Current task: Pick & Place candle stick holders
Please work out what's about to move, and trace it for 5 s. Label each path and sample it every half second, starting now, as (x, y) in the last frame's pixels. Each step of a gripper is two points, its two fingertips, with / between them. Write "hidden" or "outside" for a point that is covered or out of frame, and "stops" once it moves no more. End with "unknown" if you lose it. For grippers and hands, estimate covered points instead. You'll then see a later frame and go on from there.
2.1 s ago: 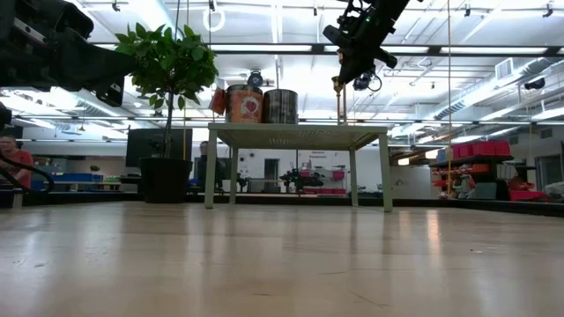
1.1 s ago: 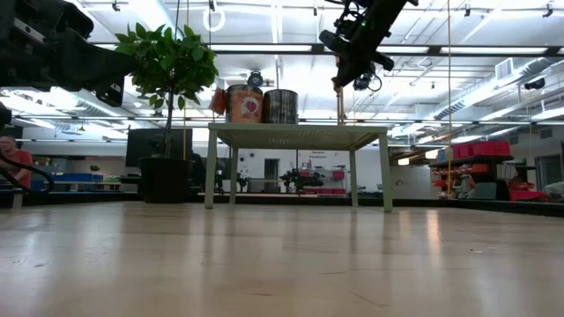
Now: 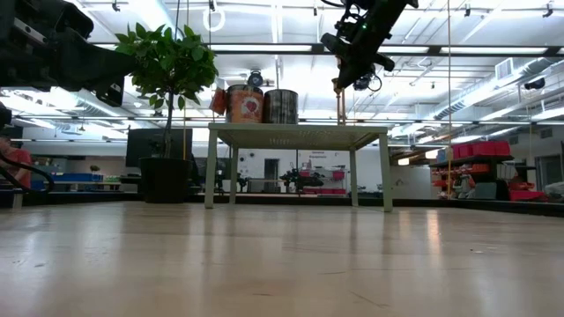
robot's right gripper: (339, 90)/(340, 90) (338, 92)/(342, 93) (337, 92)/(347, 95) (334, 91)/(348, 95) (333, 90)/(348, 95) (354, 77)/(369, 83) (370, 82)/(383, 88) (403, 74)/(412, 84) (418, 52)/(417, 63) (420, 52)/(420, 56) (425, 48)/(425, 48)

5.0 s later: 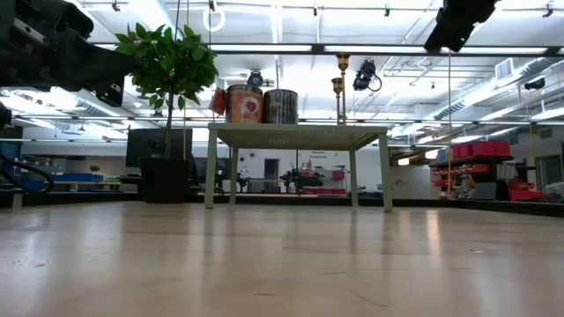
robot's right gripper: (424, 48)/(424, 48) (451, 18)/(451, 18) outside outside outside outside outside outside outside outside outside

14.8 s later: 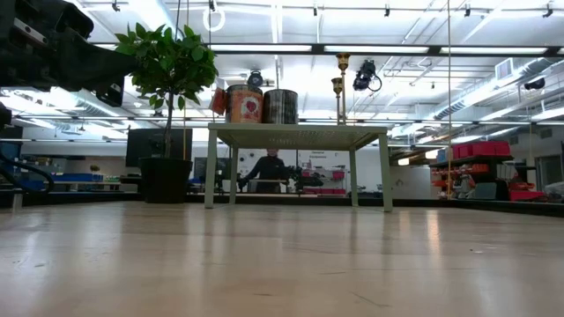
tall brass candlestick holder: hidden hidden (513, 26) (452, 60) (399, 73) (369, 55) (365, 53) (360, 57) (360, 59) (346, 74) (354, 74)
robot's right gripper: outside outside outside (436, 0)/(422, 12) (380, 21)/(377, 31) (357, 8)/(357, 19) (354, 9)/(355, 19) (351, 16)/(353, 24) (350, 20)/(354, 29) (334, 37)/(340, 45) (333, 40)/(337, 47)

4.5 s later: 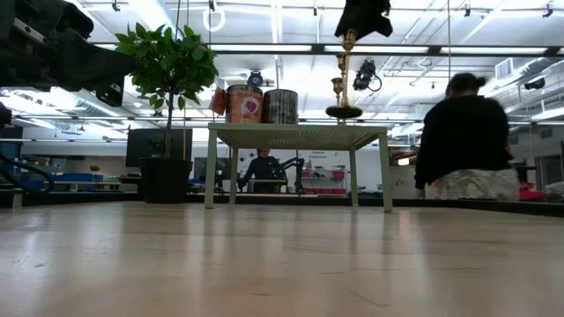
tall brass candlestick holder: (346, 74) (354, 74) (361, 75) (361, 78) (355, 84) (354, 88) stops
robot's right gripper: (334, 37)/(340, 45) (333, 40)/(337, 47) (348, 31)/(355, 38) (348, 40)/(356, 46) (341, 51)/(350, 57) (337, 59)/(347, 63) stops

